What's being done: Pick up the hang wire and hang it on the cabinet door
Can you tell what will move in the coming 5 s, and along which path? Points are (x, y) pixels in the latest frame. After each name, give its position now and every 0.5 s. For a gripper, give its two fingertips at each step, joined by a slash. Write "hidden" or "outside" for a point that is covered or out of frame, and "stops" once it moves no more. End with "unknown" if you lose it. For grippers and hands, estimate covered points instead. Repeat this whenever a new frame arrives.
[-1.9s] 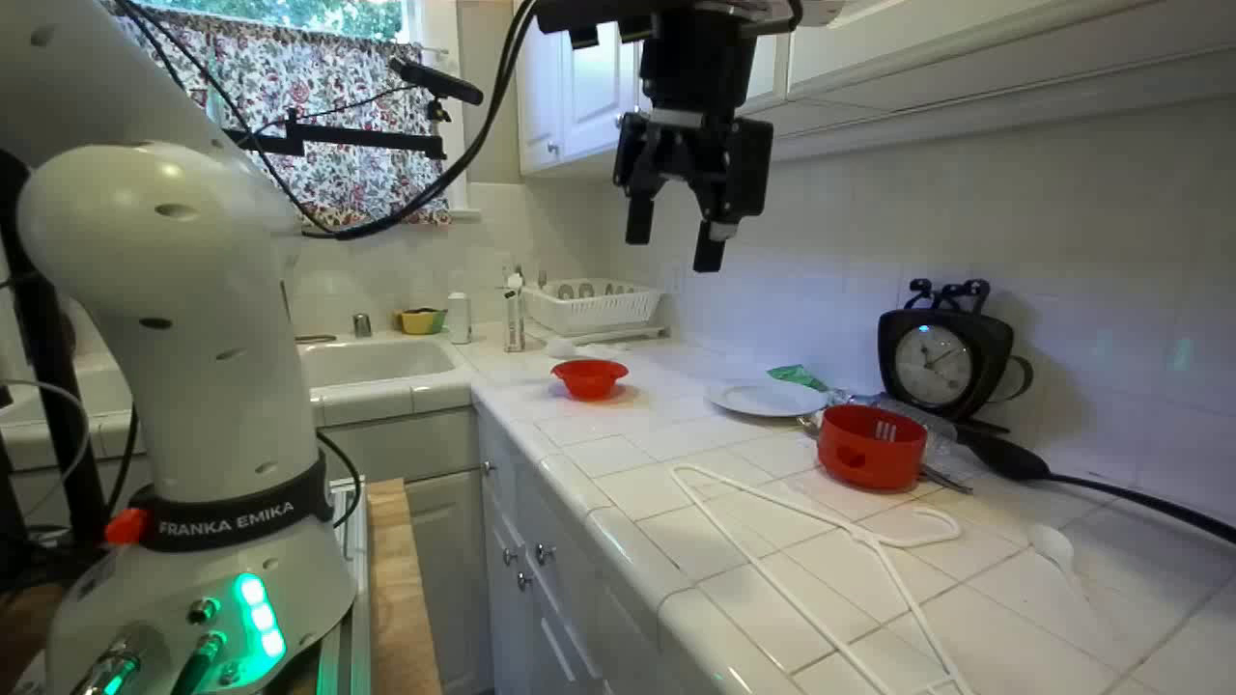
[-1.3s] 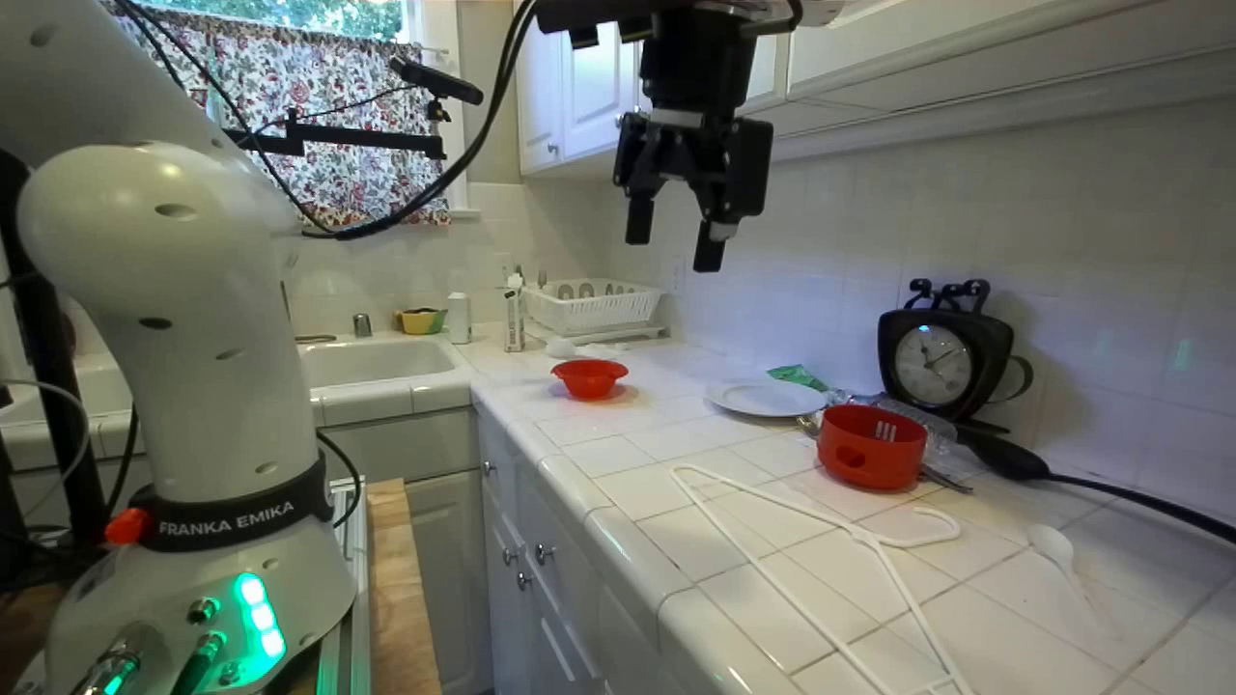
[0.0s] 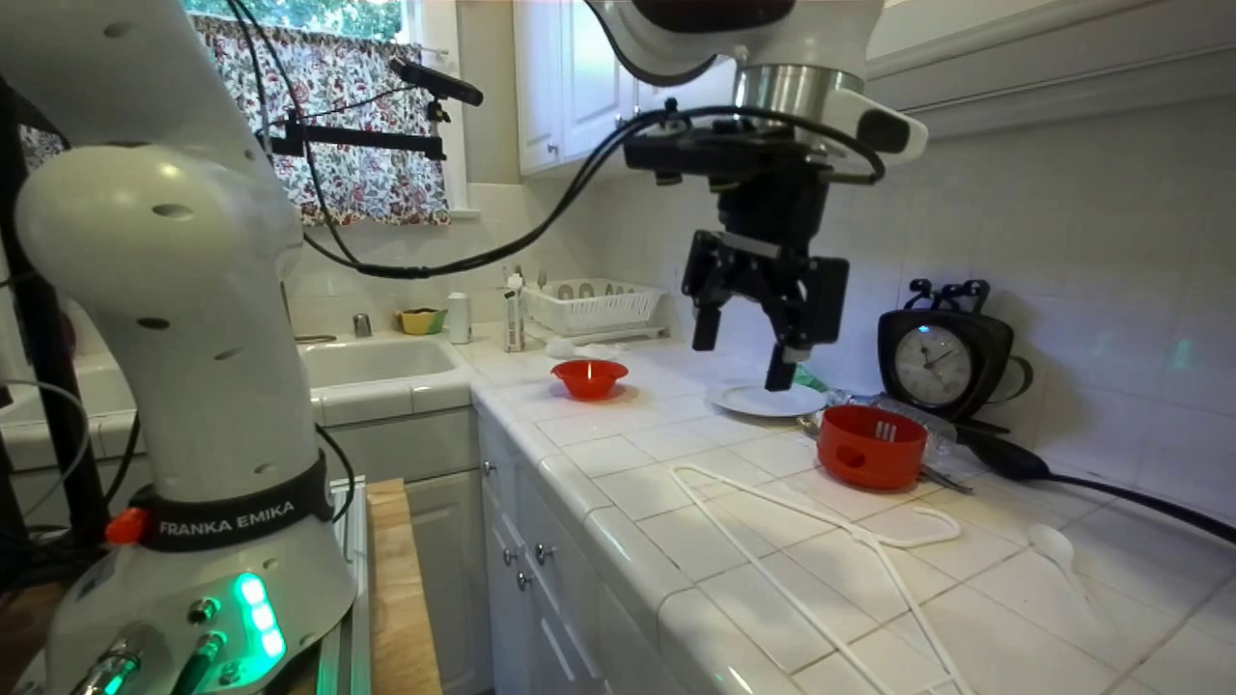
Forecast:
gripper: (776, 388)/(707, 352) (887, 476)/(811, 434) (924, 504)/(862, 458) (918, 524)/(864, 474) (924, 536)/(868, 485) (943, 562)/(887, 508) (936, 561)/(892, 513) (930, 561)/(897, 522) (922, 560)/(895, 524) (907, 559)/(885, 529) (901, 556)/(897, 550)

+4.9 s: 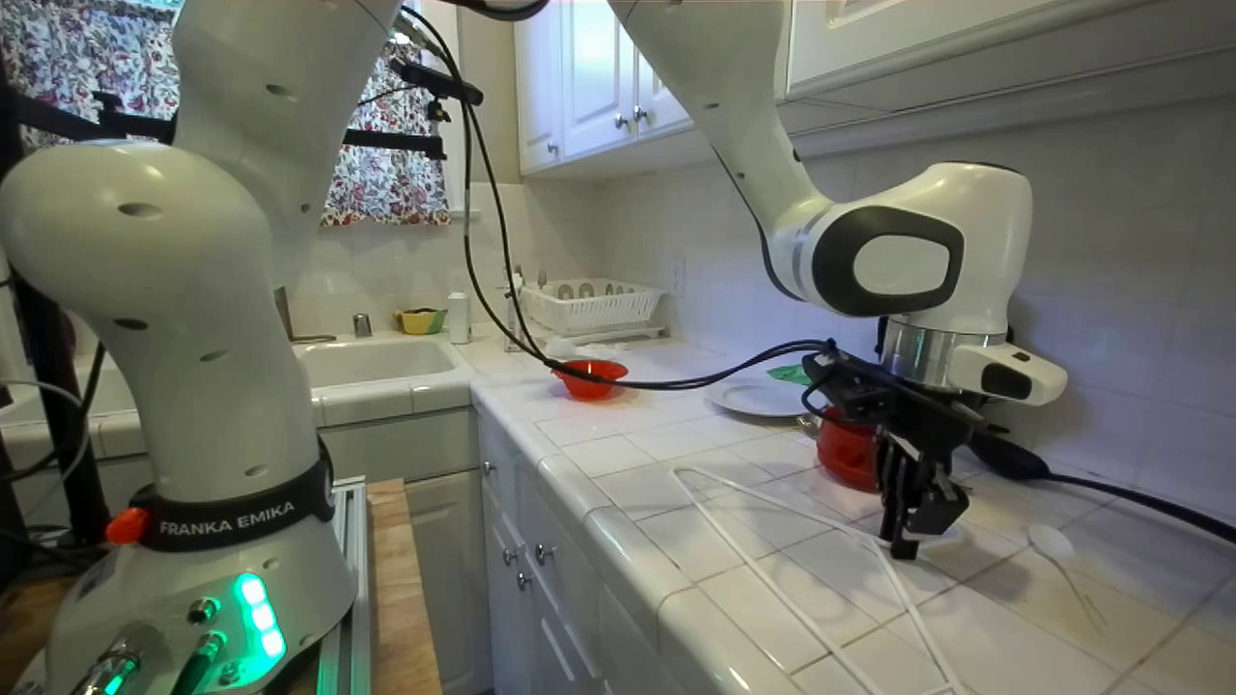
white plastic clothes hanger: (834, 577) (841, 575) (846, 570) (889, 534) (959, 451) (1031, 345) (1109, 243) (1167, 170) (1179, 157) (1178, 152) (1173, 139)
gripper: (902, 557)/(892, 543) (900, 548)/(896, 543) (914, 521)/(909, 514) (931, 484)/(925, 477) (1000, 357)/(993, 351) (1086, 239)/(1075, 234) (1185, 105)/(1170, 102) outside stops

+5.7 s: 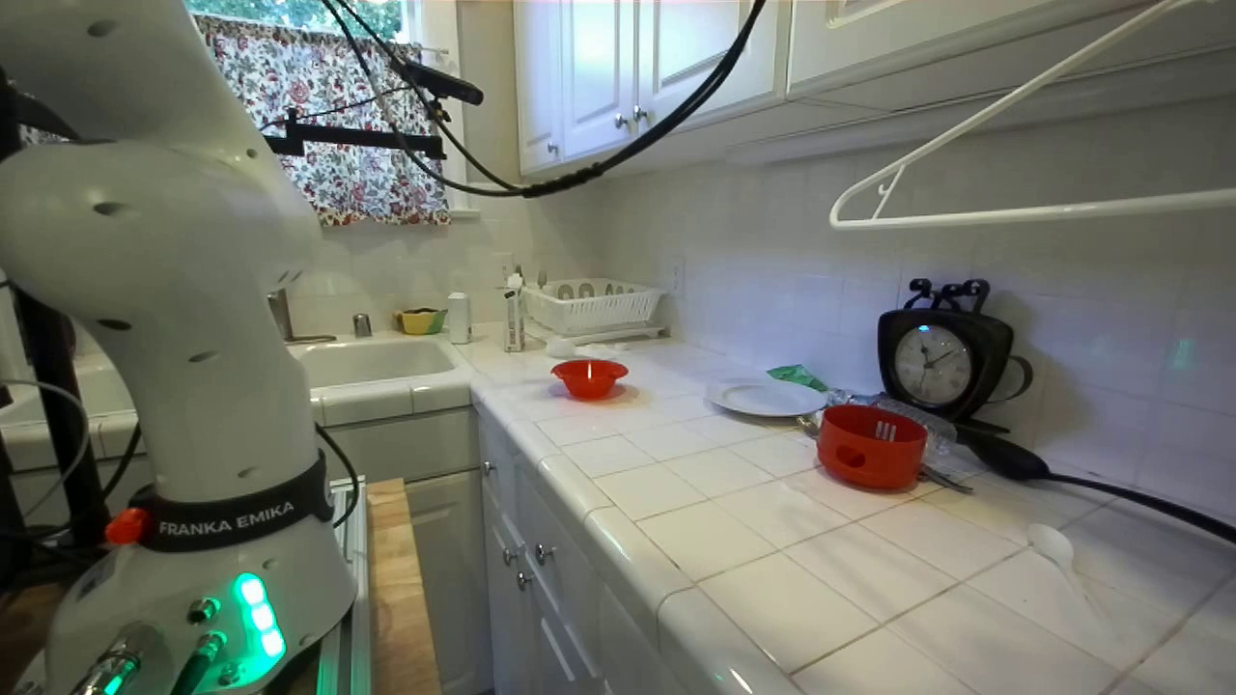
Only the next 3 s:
white plastic clothes hanger: (1166, 122) (1181, 107) (1201, 127) (1201, 147) (1204, 160) (1208, 171) (1211, 181)
gripper: outside outside outside outside outside outside (1195, 28)/(1061, 24)

